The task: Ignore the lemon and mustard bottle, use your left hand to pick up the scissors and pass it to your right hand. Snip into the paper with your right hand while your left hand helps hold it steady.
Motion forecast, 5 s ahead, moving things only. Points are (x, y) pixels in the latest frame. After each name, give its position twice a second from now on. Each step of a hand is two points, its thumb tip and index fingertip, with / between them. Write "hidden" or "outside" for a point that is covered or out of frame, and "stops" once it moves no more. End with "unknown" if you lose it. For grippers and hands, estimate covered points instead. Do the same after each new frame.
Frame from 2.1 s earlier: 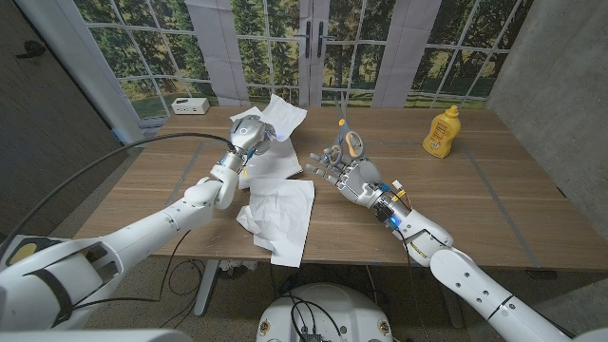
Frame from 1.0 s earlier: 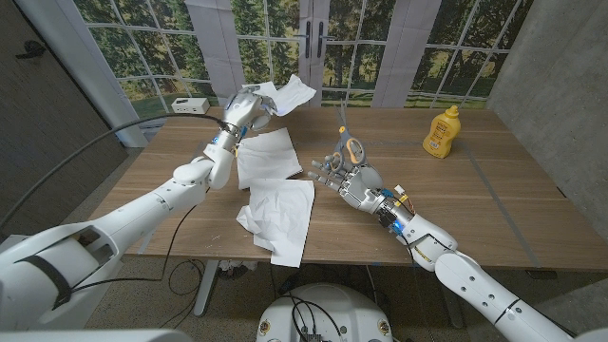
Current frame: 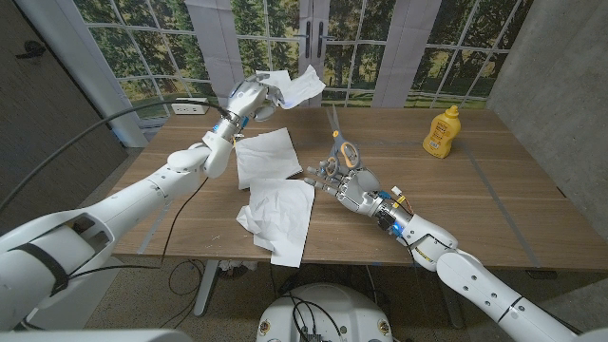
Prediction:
white paper sheet: (292, 88) (298, 90) (304, 91) (308, 93) (313, 93) (315, 92) (317, 91) (318, 91) (320, 92) (323, 93) (324, 95)
grey and orange scissors: (340, 148) (338, 151) (336, 153) (333, 155) (335, 155) (339, 154) (343, 152) (345, 152) (349, 151) stops
left robot hand: (275, 105)/(283, 103) (280, 105)/(287, 104) (285, 106)/(291, 105) (288, 106)/(295, 105) (292, 106)/(298, 105) (295, 105)/(301, 105) (296, 105)/(303, 105) (297, 105)/(304, 105) (299, 106)/(306, 105) stops
right robot hand: (348, 154)/(309, 169) (347, 157)/(309, 174) (345, 159)/(307, 177) (342, 161)/(305, 180) (344, 161)/(308, 181) (349, 160)/(313, 179) (352, 158)/(316, 177) (355, 156)/(319, 175) (357, 156)/(322, 174) stops

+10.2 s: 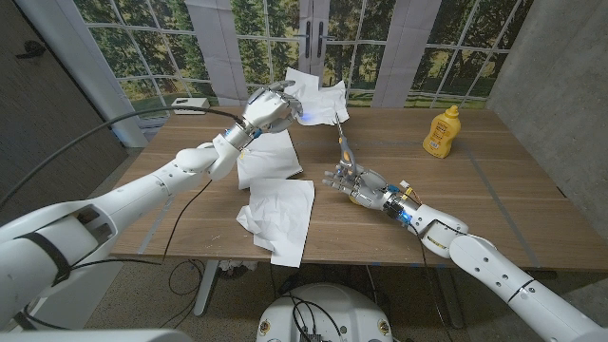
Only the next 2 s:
grey and orange scissors: (344, 149) (344, 145) (343, 142) (342, 139) (341, 137)
right robot hand: (346, 156)/(325, 172) (345, 152)/(325, 168) (345, 149)/(325, 164) (343, 146)/(324, 161) (342, 143)/(323, 159)

